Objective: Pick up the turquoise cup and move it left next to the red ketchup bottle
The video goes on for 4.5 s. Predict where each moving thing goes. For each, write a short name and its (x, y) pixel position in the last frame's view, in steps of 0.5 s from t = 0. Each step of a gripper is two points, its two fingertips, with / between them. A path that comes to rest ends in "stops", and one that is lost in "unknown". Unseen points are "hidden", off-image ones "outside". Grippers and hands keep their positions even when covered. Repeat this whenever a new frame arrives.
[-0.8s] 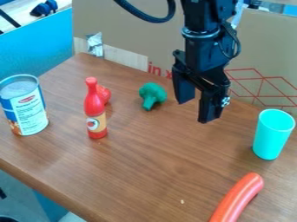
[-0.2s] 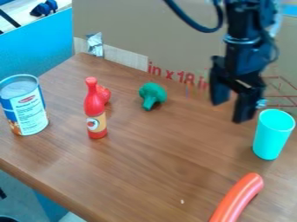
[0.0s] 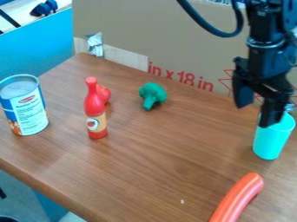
turquoise cup: (272, 134) (272, 134) (272, 134) (271, 134) (270, 133) (260, 135) (210, 140) (162, 140) (147, 138) (136, 137)
black robot gripper: (244, 106)/(269, 125) (251, 104)/(277, 123) (255, 107)/(279, 123) (255, 116)/(272, 128) (255, 126)/(266, 133) (245, 131)/(253, 136) (193, 133)/(203, 140) (146, 134)/(155, 141) (133, 133)/(141, 140) (123, 134)/(131, 141)

